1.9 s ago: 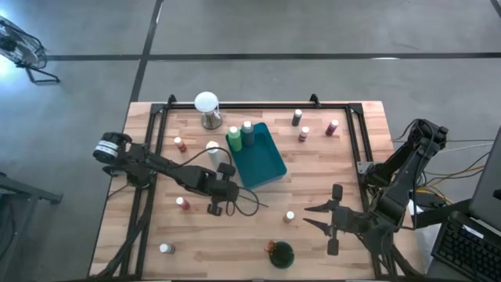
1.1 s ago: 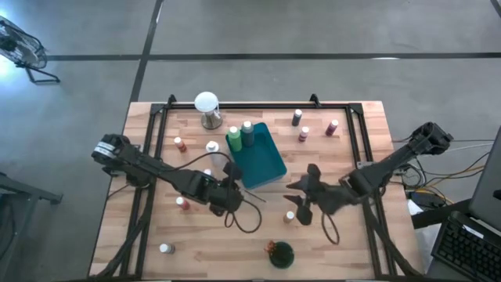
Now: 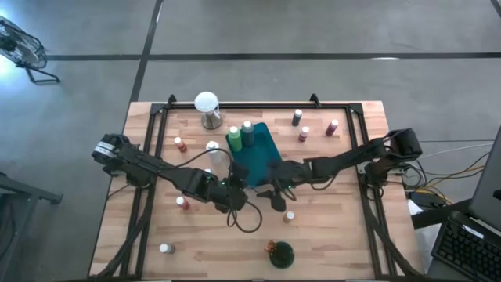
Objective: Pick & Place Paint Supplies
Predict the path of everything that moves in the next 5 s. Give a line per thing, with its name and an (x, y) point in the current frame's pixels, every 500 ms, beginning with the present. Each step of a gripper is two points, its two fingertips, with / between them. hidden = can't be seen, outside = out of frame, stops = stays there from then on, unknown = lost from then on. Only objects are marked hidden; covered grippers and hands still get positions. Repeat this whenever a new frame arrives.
thin paintbrush: (250, 189) (250, 189) (254, 185) (270, 193) (285, 218) (282, 240) (280, 246) stops
robot's right gripper: (256, 195)/(255, 185) (247, 193)/(247, 185) (247, 185)/(247, 185) (260, 181)/(260, 181) (287, 214)/(287, 214) (280, 241)/(280, 241) (280, 249)/(280, 249) (275, 257)/(275, 257) (276, 255)/(276, 255) (280, 251)/(280, 251) (279, 249)/(279, 249)

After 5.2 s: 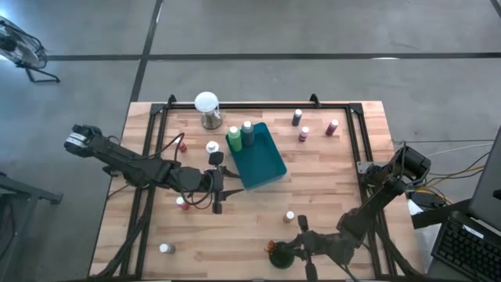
robot's left gripper: (244, 177)/(244, 188) (244, 177)/(244, 188) (244, 177)/(244, 188) (244, 177)/(244, 188) (240, 178)/(241, 189) (218, 156)/(223, 166) (205, 146)/(211, 153) (203, 150)/(209, 158) (200, 149)/(207, 162) (206, 144)/(211, 157) (210, 145)/(213, 158)
robot's right gripper: (279, 250)/(279, 250) (276, 252)/(276, 252) (277, 252)/(276, 250) (281, 256)/(279, 248) (296, 232)/(294, 225) (296, 209)/(296, 202) (294, 201)/(295, 191) (294, 199)/(295, 189) (289, 187)/(292, 177) (288, 184)/(291, 174) (287, 180)/(290, 170)

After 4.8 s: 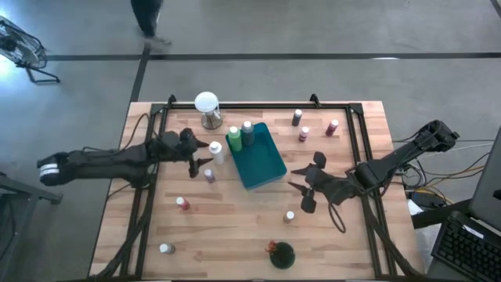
large white paint bottle: (217, 154) (217, 154) (218, 154) (218, 154) (222, 156) (226, 159) (237, 168) (246, 173) (250, 176) (250, 176) (254, 171)
robot's left gripper: (210, 145)/(213, 159) (214, 145)/(217, 158) (221, 146)/(223, 159) (222, 149)/(223, 158) (222, 137)/(223, 147) (230, 148)/(230, 158) (244, 163)/(242, 174) (257, 169)/(254, 180) (260, 171)/(257, 182) stops
robot's right gripper: (288, 182)/(291, 173) (286, 178)/(290, 168) (286, 175)/(289, 166) (286, 175)/(289, 166) (283, 172)/(285, 165) (265, 170)/(267, 159) (246, 180)/(246, 165) (244, 178)/(244, 164) (244, 176)/(244, 166) stops

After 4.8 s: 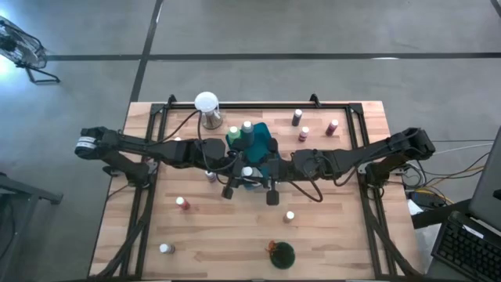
large white paint bottle: (250, 176) (260, 163) (270, 149) (271, 137) (268, 129) (264, 127) (266, 133) (268, 132) (261, 128) stops
robot's left gripper: (261, 171)/(258, 182) (261, 162)/(258, 179) (236, 140)/(239, 159) (223, 135)/(227, 154) (221, 134)/(227, 153) (220, 133)/(226, 152) (220, 133)/(226, 152) (220, 132)/(226, 150) stops
robot's right gripper: (243, 173)/(243, 166) (245, 168)/(246, 160) (268, 148)/(269, 141) (274, 123)/(275, 117) (263, 120)/(263, 114) (260, 120)/(260, 115) (260, 126)/(259, 121) (270, 128)/(267, 123) (257, 123)/(256, 118) (252, 120)/(252, 115) (254, 118)/(255, 114)

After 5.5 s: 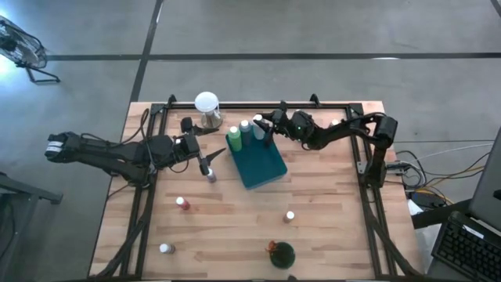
robot's right gripper: (253, 118)/(256, 114) (253, 118)/(256, 114) (253, 120)/(256, 116) (253, 120)/(256, 116) (253, 122)/(255, 118) (253, 121)/(255, 117) (251, 121)/(256, 114) (261, 116)/(264, 110) (279, 123)/(280, 119) (287, 141)/(288, 137) (292, 180)/(294, 173)

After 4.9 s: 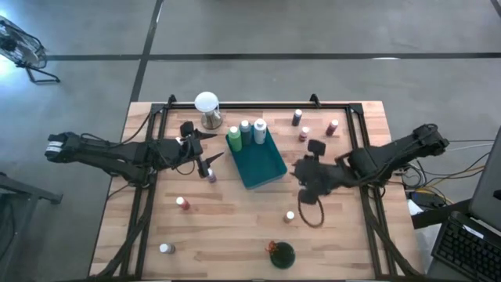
thin paintbrush: (276, 251) (276, 251) (276, 251) (276, 251) (276, 251) (275, 250) (276, 248) hidden hidden hidden (336, 212)
dark green brush cup: (283, 255) (283, 255) (283, 255) (283, 255) (283, 255) (282, 254) (289, 247) (318, 222) (328, 218) (333, 218) (337, 219)
robot's right gripper: (291, 171)/(292, 165) (295, 213)/(297, 208) (288, 239)/(291, 230) (286, 249)/(289, 240) (285, 249)/(288, 240) (285, 242)/(287, 238) (291, 237)/(291, 237) (322, 217)/(322, 217) (344, 195)/(344, 195) (346, 192)/(346, 192) (342, 208)/(342, 208)

